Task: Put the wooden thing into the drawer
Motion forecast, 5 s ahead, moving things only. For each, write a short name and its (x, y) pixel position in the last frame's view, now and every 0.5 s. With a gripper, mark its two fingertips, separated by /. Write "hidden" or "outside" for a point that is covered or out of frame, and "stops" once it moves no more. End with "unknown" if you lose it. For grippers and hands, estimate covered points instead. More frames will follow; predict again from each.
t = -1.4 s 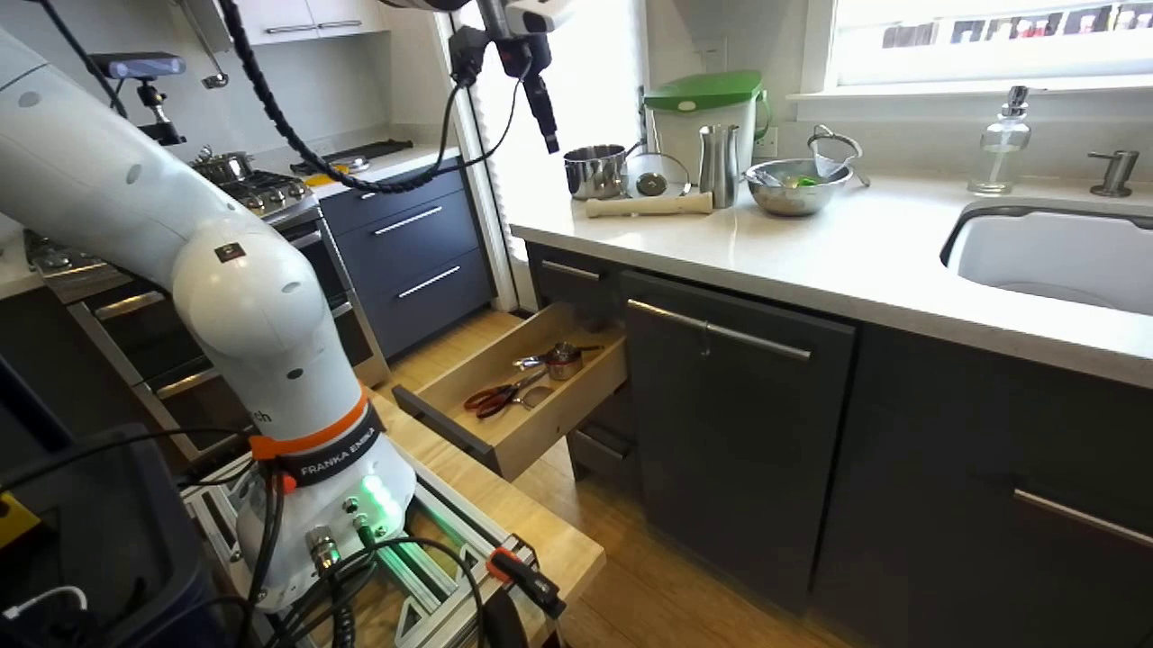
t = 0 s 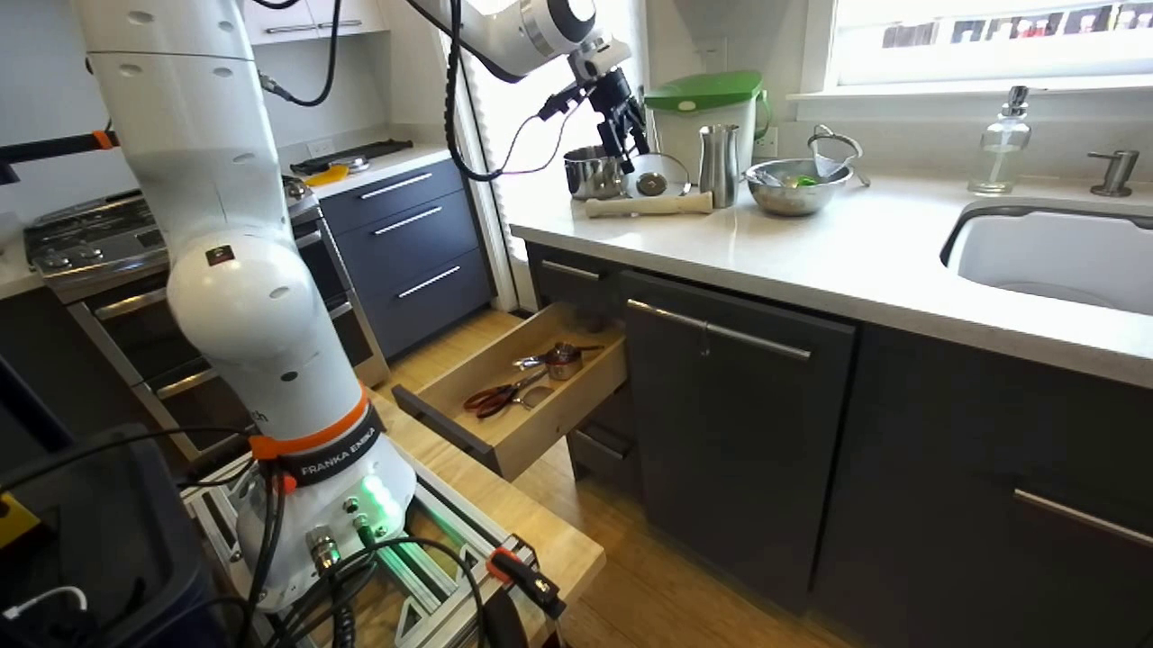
wooden rolling pin: (649, 205) (649, 205) (649, 205) (649, 205) (649, 205) (649, 205) (641, 203) (610, 196) (580, 189) (547, 204) (510, 243)
gripper: (632, 171)/(646, 153) (633, 176)/(646, 160) (624, 181)/(633, 159) (642, 192)/(651, 168) (656, 208)/(662, 186) (658, 215)/(663, 202) (658, 213)/(661, 204) (644, 194)/(646, 185) (603, 191)/(606, 181) (539, 214)/(544, 204) (498, 261)/(506, 251)

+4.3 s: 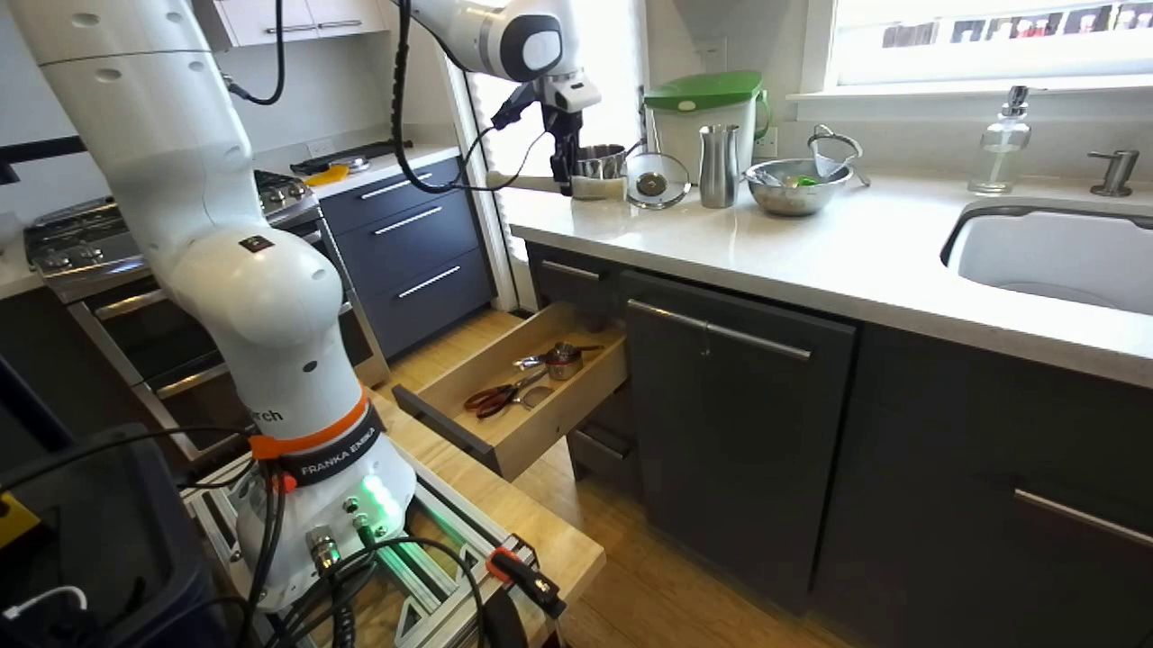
wooden rolling pin: (564, 185) (527, 225) (490, 265) (500, 271) (494, 298) (498, 312) (503, 315) (506, 329) (518, 344) (527, 348) (531, 359)
gripper: (568, 196)/(573, 185) (514, 240)/(520, 230) (499, 279)/(508, 267) (512, 283)/(520, 270) (503, 314)/(506, 303) (524, 320)/(521, 314) (523, 315)/(518, 310) (520, 334)/(514, 330) (540, 345)/(533, 343) (550, 343)/(542, 344) (551, 350)/(543, 352)

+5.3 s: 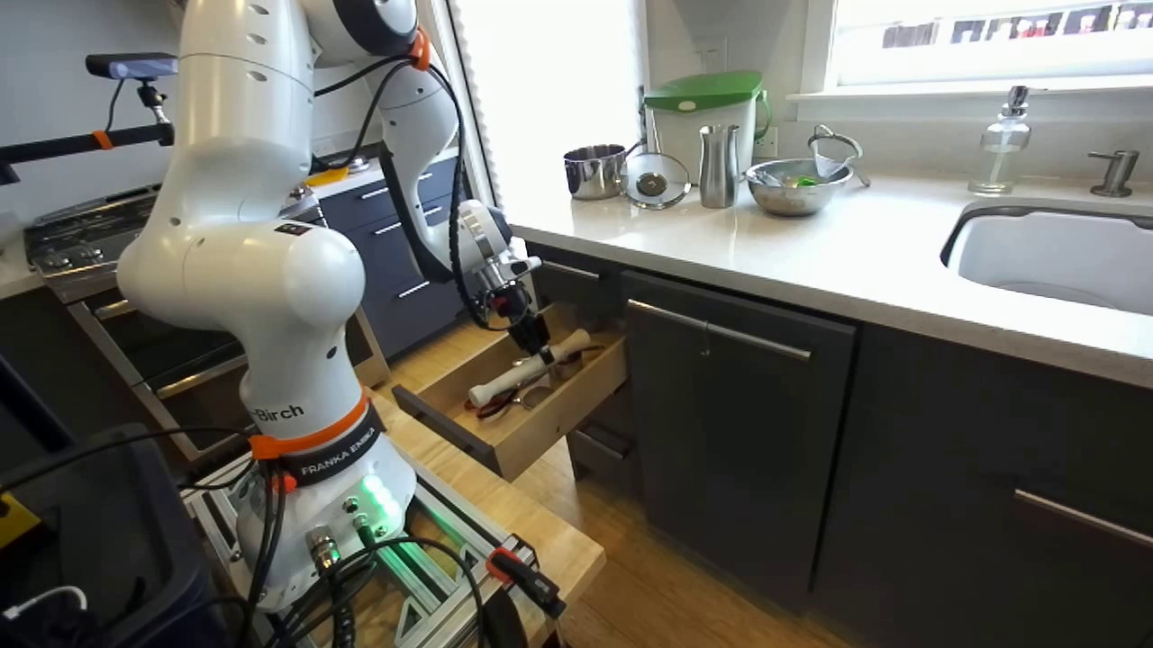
wooden rolling pin: (530, 369) (530, 377) (535, 383) (535, 383) (539, 381) (538, 379) (535, 379) (531, 378) (524, 383) (525, 389) (532, 392)
gripper: (550, 360)/(542, 362) (550, 369)/(542, 371) (554, 375)/(546, 377) (554, 375)/(546, 376) (559, 374)/(552, 375) (553, 370)/(545, 369) (548, 377)/(539, 377) (553, 368)/(546, 368) (541, 374)/(533, 374) (542, 382)/(534, 383) (553, 383)/(545, 383)

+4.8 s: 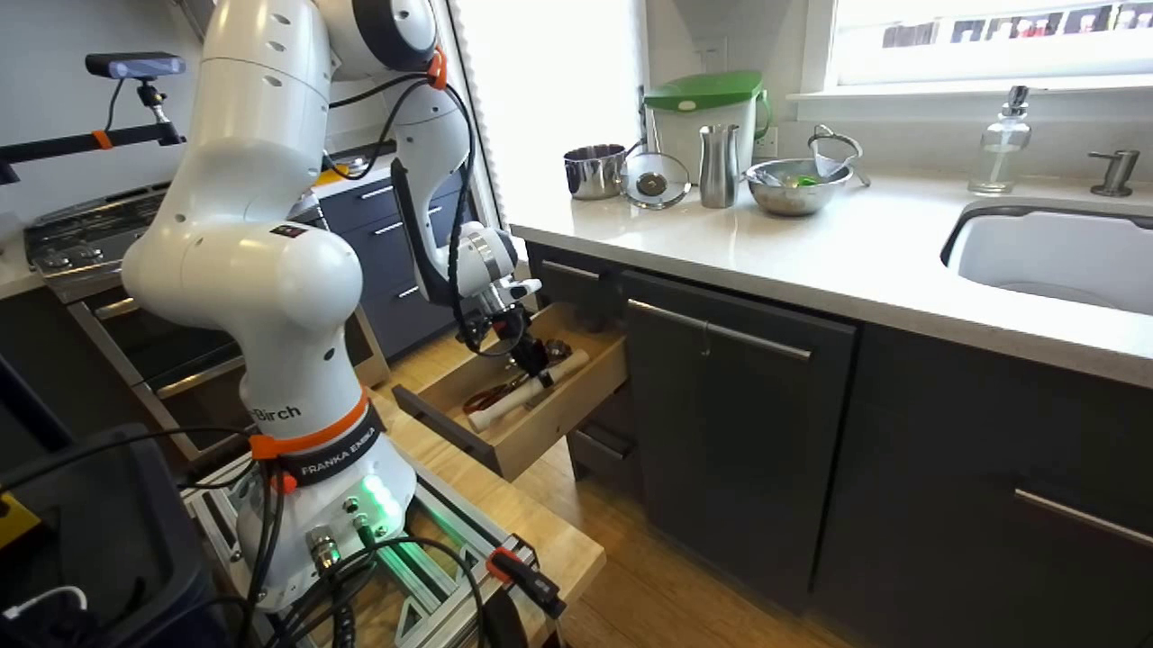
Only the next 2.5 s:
gripper: (549, 383)/(541, 383) (555, 385)/(547, 385) (553, 390)/(542, 390) (556, 377)/(536, 378) (531, 343)/(505, 345) (521, 289)/(494, 293)

